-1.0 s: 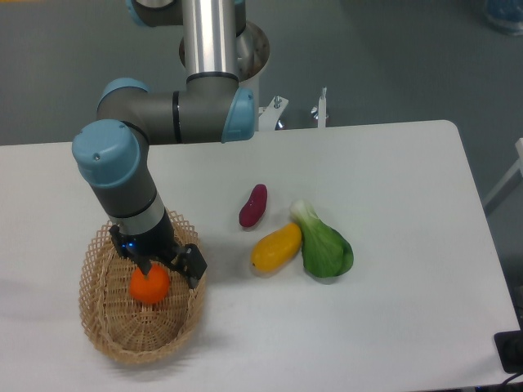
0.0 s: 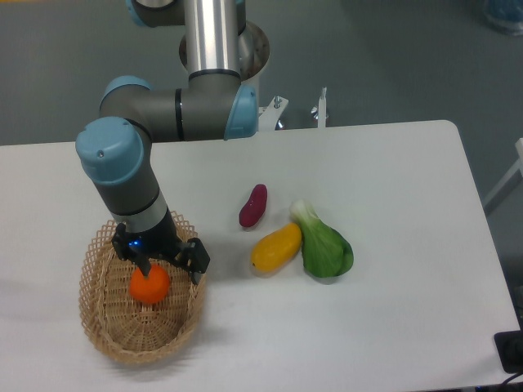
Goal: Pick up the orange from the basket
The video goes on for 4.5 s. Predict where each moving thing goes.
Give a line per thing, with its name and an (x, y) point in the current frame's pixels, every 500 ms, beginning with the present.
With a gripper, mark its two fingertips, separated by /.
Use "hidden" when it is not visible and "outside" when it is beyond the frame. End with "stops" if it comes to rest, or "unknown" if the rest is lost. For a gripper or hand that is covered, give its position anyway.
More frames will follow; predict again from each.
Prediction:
orange: (150, 283) (150, 283) (150, 283) (150, 283) (149, 284) (148, 285) (145, 286) (189, 276) (255, 268) (323, 261)
gripper: (196, 280)/(150, 272) (182, 275)/(134, 273) (172, 278)/(126, 274) (171, 287)/(127, 280) (172, 289)/(128, 282) (168, 289)/(132, 284) (160, 291)/(133, 286) (187, 280)/(158, 272) (305, 277)/(275, 264) (368, 264)/(336, 252)

